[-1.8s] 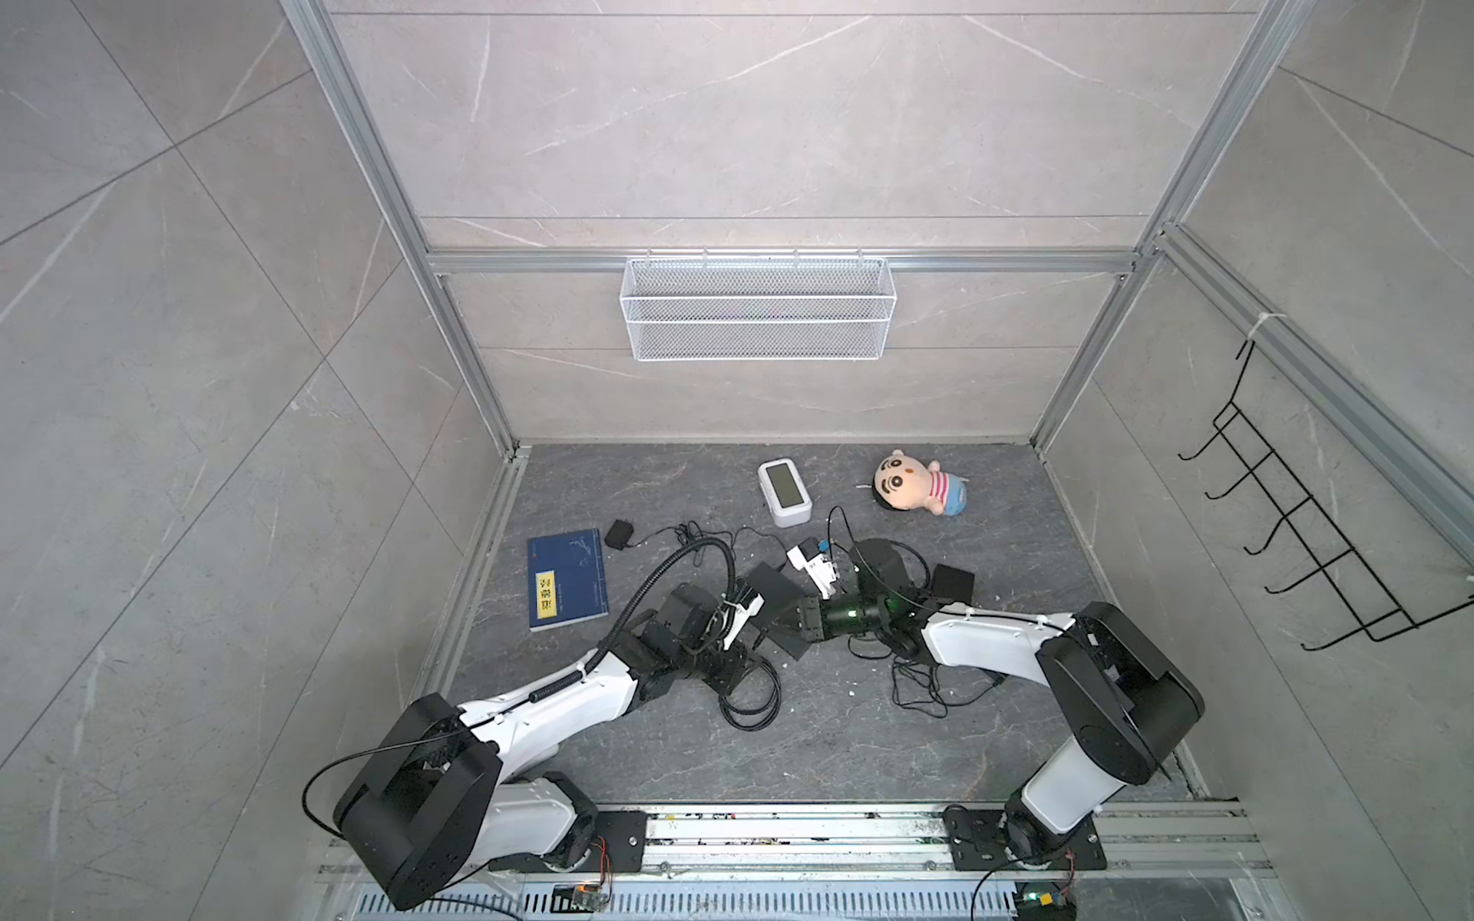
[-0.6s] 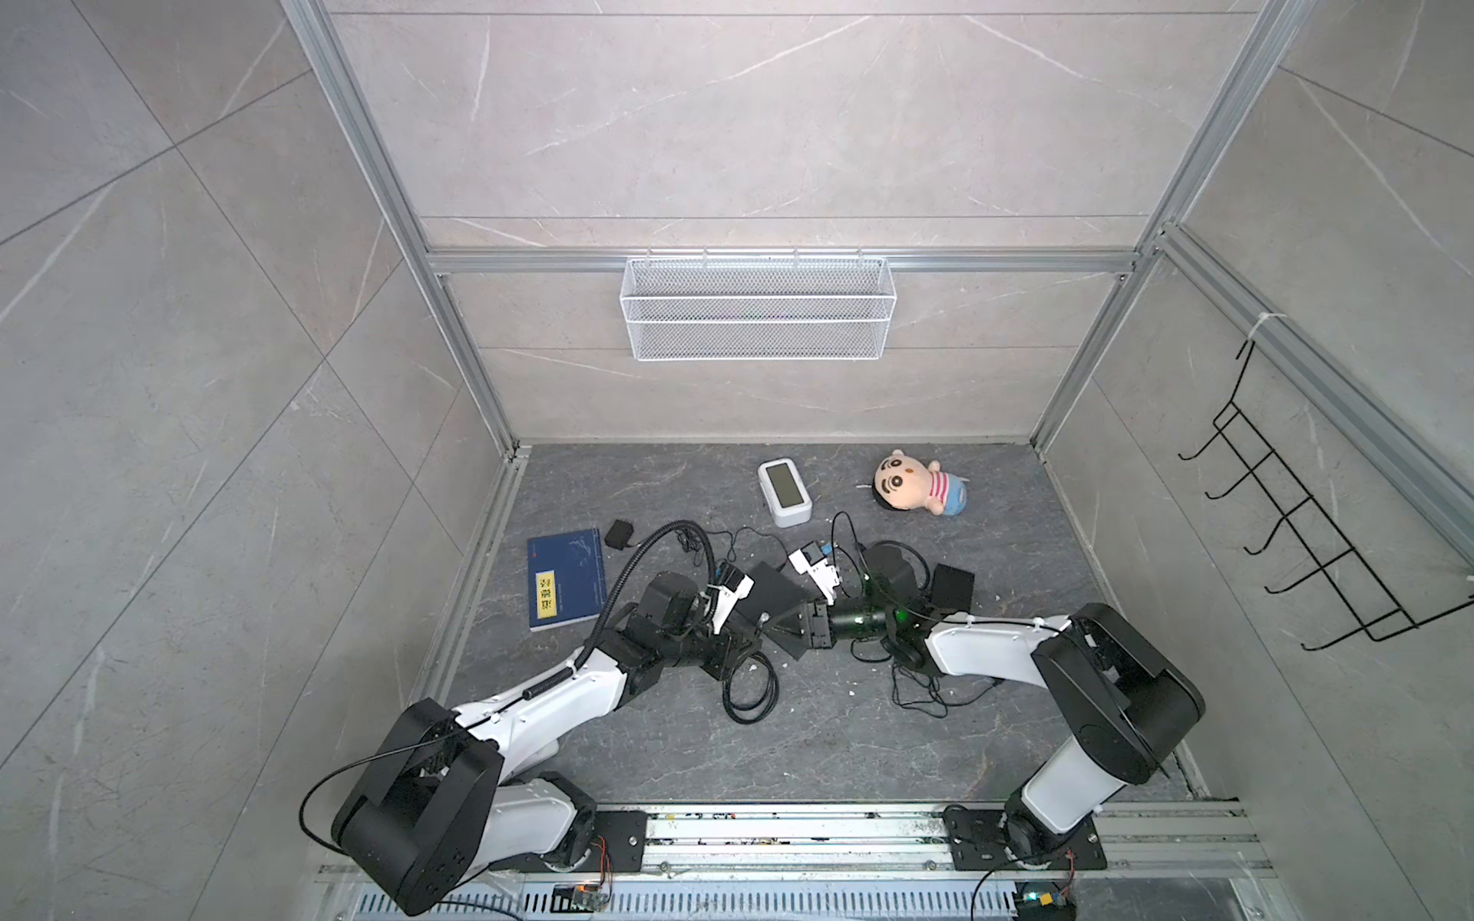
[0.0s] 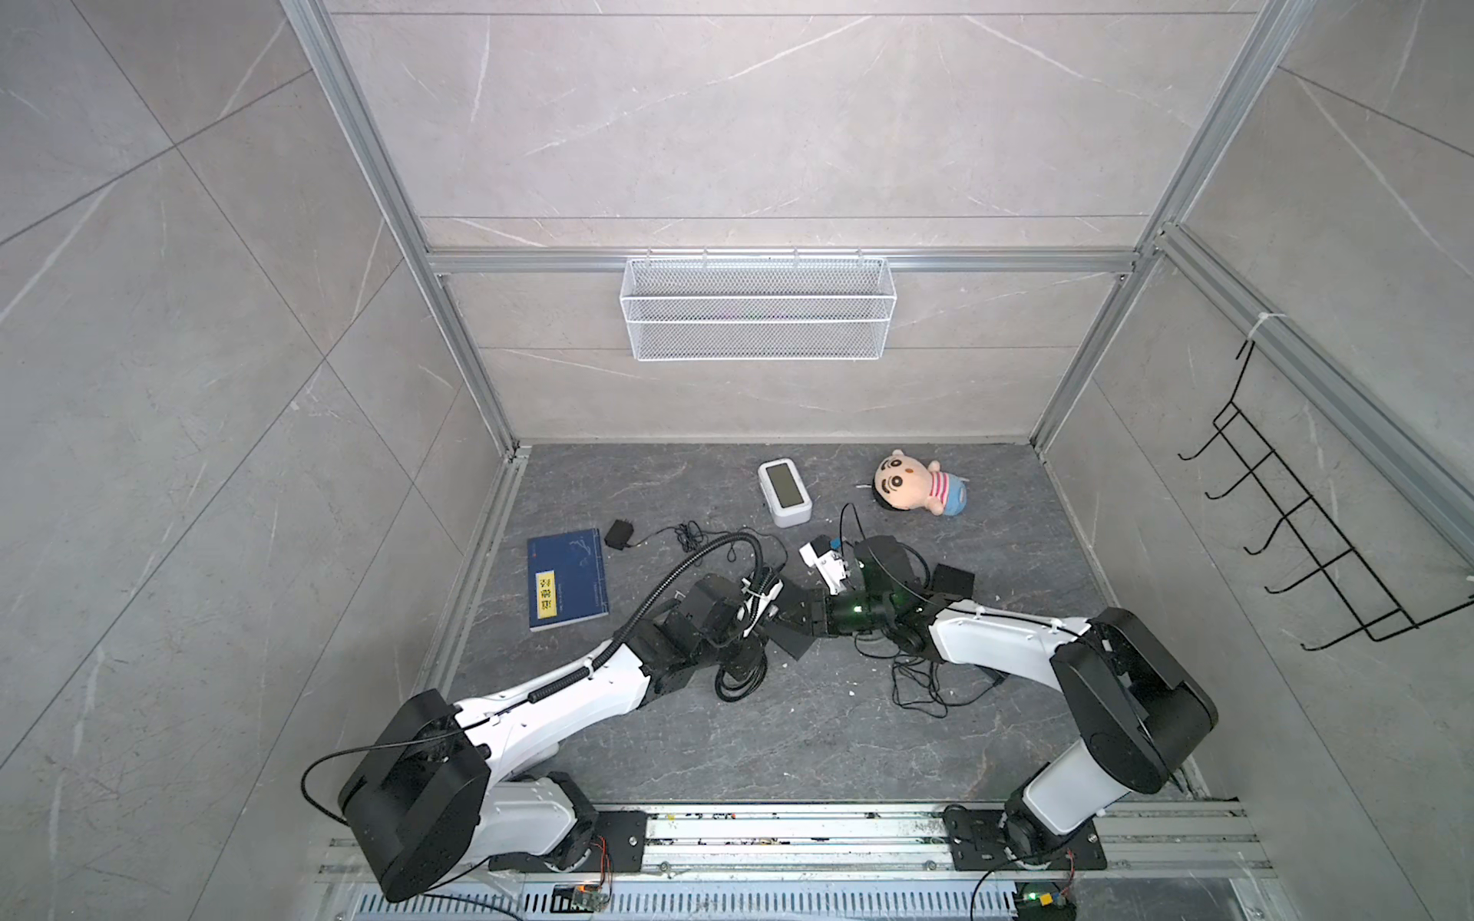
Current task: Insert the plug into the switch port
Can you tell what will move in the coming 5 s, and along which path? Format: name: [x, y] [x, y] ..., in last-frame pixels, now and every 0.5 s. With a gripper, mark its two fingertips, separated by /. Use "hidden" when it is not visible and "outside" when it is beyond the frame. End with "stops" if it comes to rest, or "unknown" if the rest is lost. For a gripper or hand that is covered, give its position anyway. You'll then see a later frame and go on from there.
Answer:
coiled black cable with plug: [739, 668] [732, 672] [723, 702] [723, 697] [725, 690] [727, 686] stops
left gripper: [762, 638]/[767, 629] [748, 652]/[755, 645] [730, 684]/[742, 679] [728, 672]/[742, 670] [726, 665]/[738, 662] [724, 659]/[736, 657] stops
right gripper: [776, 619]/[778, 608] [795, 606]/[797, 594] [792, 583]/[795, 573] [786, 577]/[789, 568] stops

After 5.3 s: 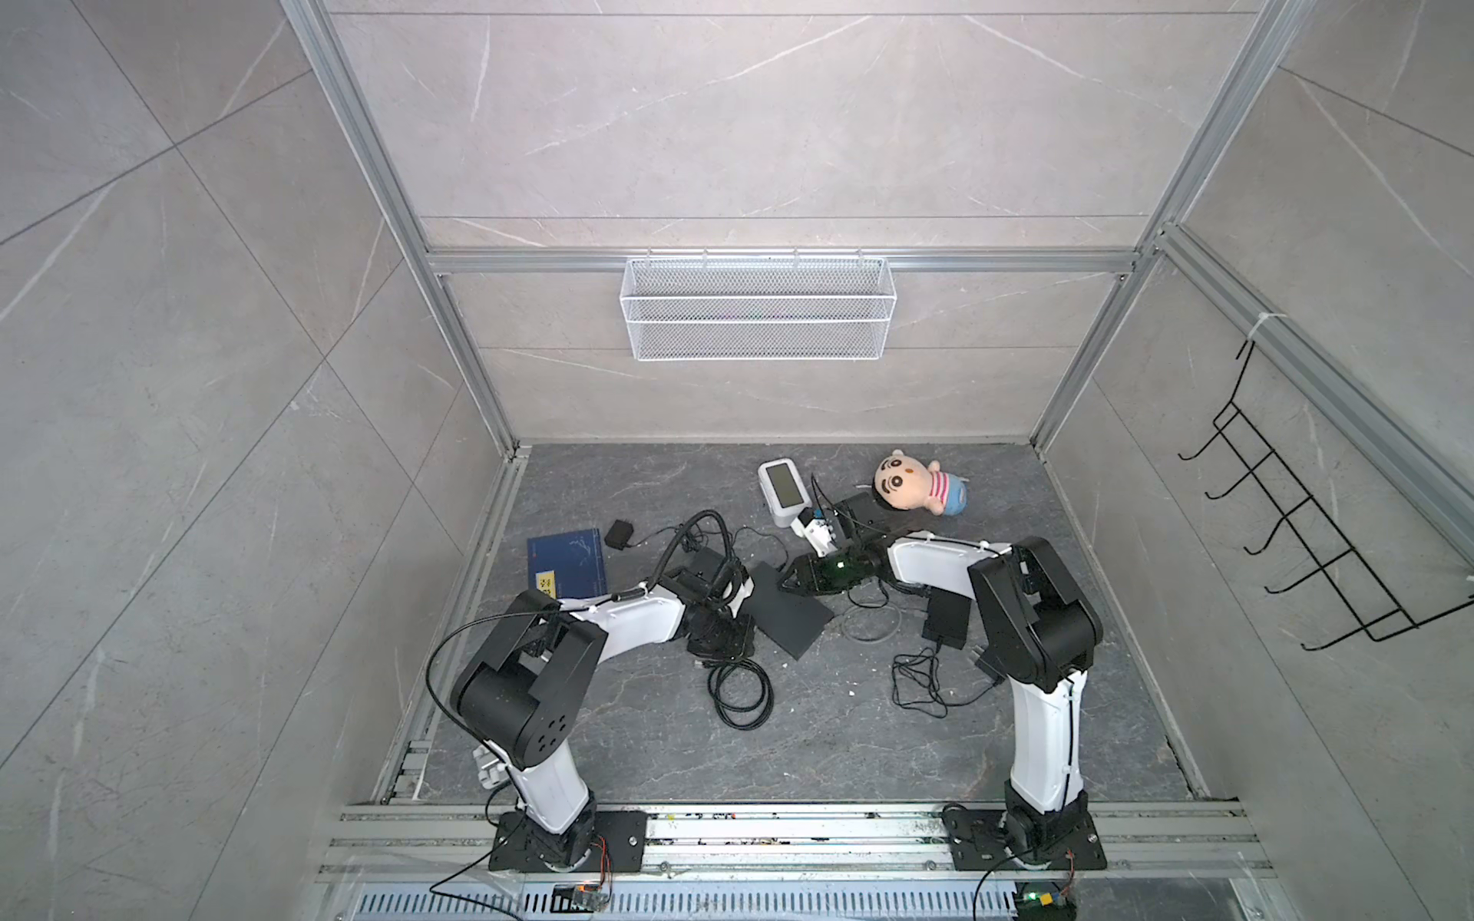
coiled black cable with plug: [739, 688] [742, 686] [739, 679] [734, 677] [731, 677] [729, 678] [727, 679] [726, 679] [727, 678] [704, 656] [684, 633]
flat dark grey network switch: [785, 610] [788, 610] [785, 606] [783, 606] [780, 606] [778, 606] [774, 608] [771, 608] [773, 606] [768, 600] [762, 592]
left gripper: [732, 656]/[744, 652] [732, 656]/[744, 652] [735, 649]/[746, 645] [733, 646]/[744, 641] [731, 645]/[743, 640] [729, 646]/[741, 641] [727, 647]/[738, 642] [726, 647]/[737, 642] [727, 646]/[738, 641] [722, 630]/[734, 622] [723, 606]/[730, 583]
right gripper: [778, 583]/[781, 571] [781, 583]/[783, 571] [783, 585]/[783, 573] [779, 585]/[779, 573] [775, 584]/[773, 572] [770, 584]/[767, 573] [765, 587]/[764, 576] [762, 587]/[762, 576] [764, 587]/[762, 576] [769, 587]/[768, 574] [812, 579]/[799, 560]

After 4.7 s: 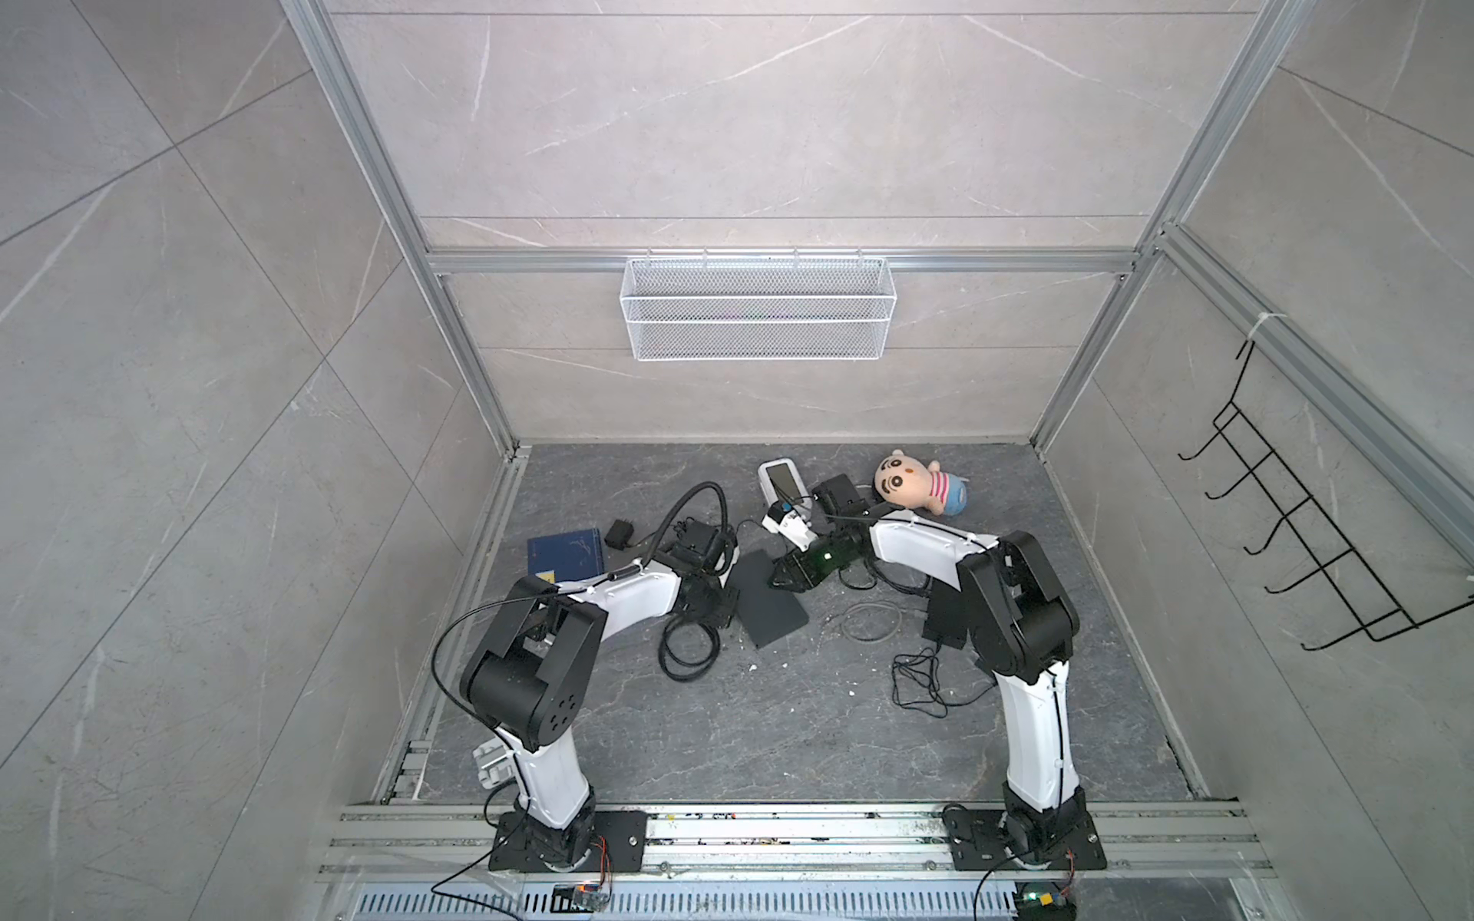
left gripper: [719, 619]/[730, 610] [726, 596]/[730, 564] [633, 626]/[636, 596] [610, 621]/[612, 591] stops
right gripper: [771, 587]/[771, 573] [838, 573]/[818, 550] [905, 617]/[905, 592] [912, 618]/[912, 595] [922, 612]/[922, 588] stops

